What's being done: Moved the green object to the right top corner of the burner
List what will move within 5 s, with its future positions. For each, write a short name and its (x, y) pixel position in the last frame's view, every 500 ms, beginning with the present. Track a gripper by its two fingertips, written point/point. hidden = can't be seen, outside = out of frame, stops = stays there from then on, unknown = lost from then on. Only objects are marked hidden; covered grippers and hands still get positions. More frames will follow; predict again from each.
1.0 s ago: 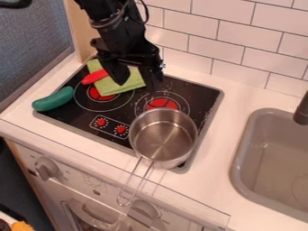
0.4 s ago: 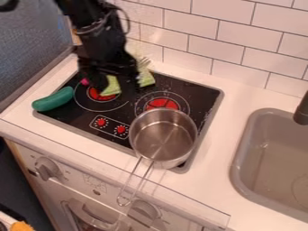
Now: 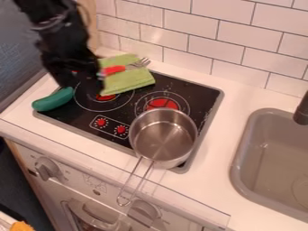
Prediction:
green toy cucumber: (54, 100) (54, 100) (54, 100) (54, 100) (56, 101) (58, 101) (72, 86) (109, 65) (166, 65) (188, 88) (190, 94)
black robot gripper: (66, 87)/(94, 98) (55, 89)/(78, 103) (54, 90)/(74, 106) (54, 92)/(70, 108) (54, 95)/(69, 109) (55, 98)/(67, 110) (70, 84)/(81, 94) (108, 63)/(118, 72) (164, 65)/(171, 75) (188, 89)/(195, 100) (187, 92)/(197, 107)

